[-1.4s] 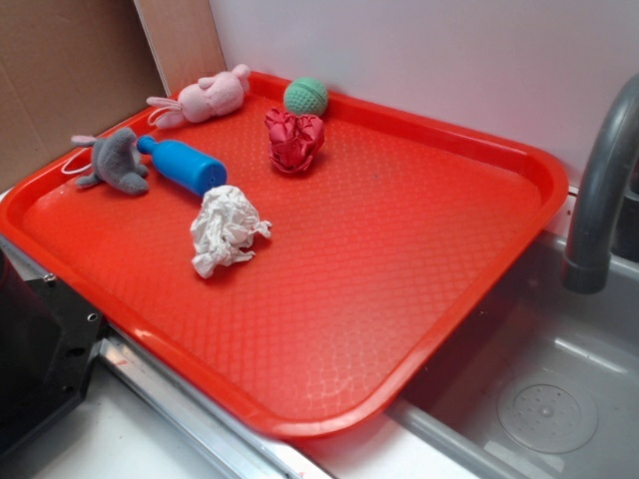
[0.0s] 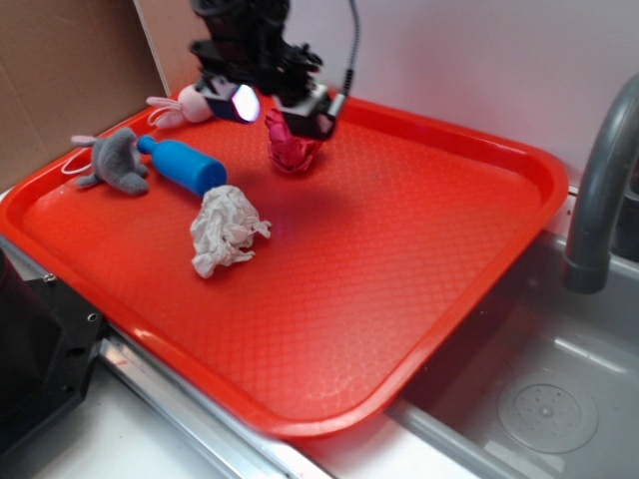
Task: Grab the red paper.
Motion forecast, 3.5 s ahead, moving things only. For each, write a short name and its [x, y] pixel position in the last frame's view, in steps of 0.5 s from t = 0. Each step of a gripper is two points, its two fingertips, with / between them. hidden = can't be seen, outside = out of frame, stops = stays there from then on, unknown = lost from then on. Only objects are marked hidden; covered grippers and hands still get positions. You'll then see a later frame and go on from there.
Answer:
crumpled red paper: [295, 140] [313, 126] [332, 113] [328, 113] [325, 113] [305, 96] [274, 69] [244, 41]
green ball: hidden hidden hidden hidden [301, 98] [295, 96] [285, 93] [275, 90]
robot's right gripper: [247, 119]/[308, 129] [294, 149]/[338, 154] [274, 106]/[294, 109] [247, 57]/[288, 58] [277, 96]/[335, 98] [301, 110]/[354, 117] [297, 120]/[335, 123] [238, 47]/[262, 47]

